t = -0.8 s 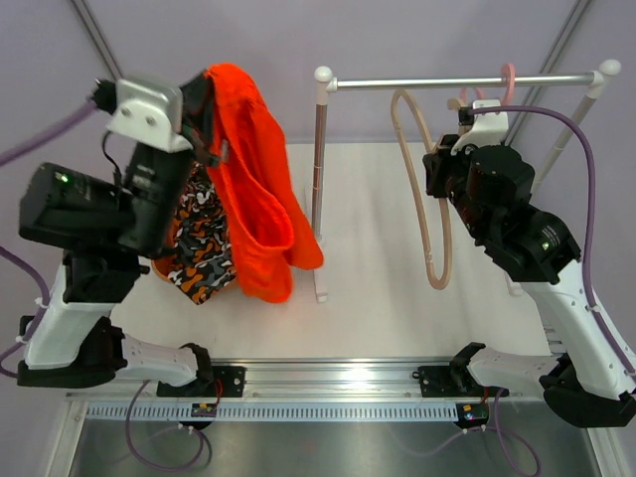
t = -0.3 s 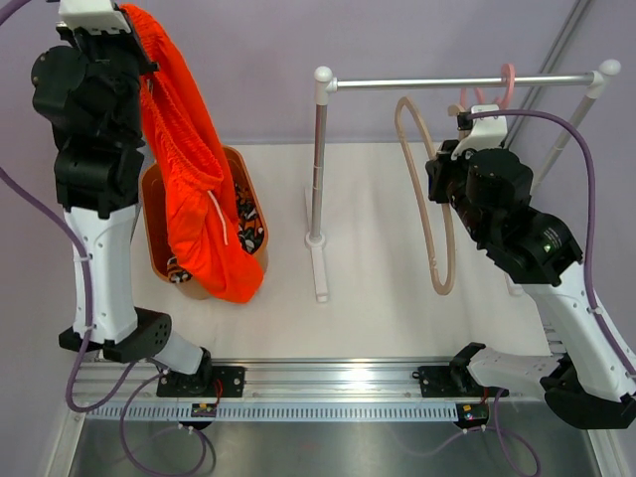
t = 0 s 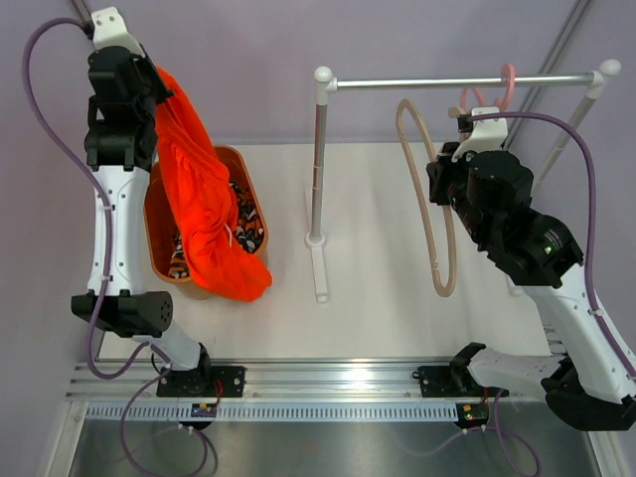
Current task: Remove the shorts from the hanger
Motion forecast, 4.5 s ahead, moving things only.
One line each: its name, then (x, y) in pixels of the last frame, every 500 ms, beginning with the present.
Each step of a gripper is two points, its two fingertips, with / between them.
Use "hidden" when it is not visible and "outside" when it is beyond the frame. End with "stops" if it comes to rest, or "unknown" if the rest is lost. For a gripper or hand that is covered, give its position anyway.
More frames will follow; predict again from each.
orange shorts: (206, 202) (220, 241) stops
beige hanger: (431, 192) (429, 195) (421, 187) (417, 173) (410, 150) (402, 147) (402, 151) (405, 153) (408, 155) (404, 151)
robot's left gripper: (151, 72)/(151, 72) (206, 200)/(206, 200) (207, 201)/(232, 179) (196, 172)/(225, 153) (190, 175)/(221, 160) (191, 182)/(223, 169) (193, 183)/(224, 170) (193, 183)/(225, 171) (198, 185)/(230, 175) (214, 198)/(248, 196)
robot's right gripper: (432, 165)/(434, 165) (429, 169)/(431, 168) (417, 171)/(419, 170) (413, 145)/(415, 145) (411, 119)/(412, 119) (396, 121)/(397, 121) (398, 126)/(400, 126) (392, 128)/(408, 126) (403, 131)/(436, 128) (428, 175)/(470, 175)

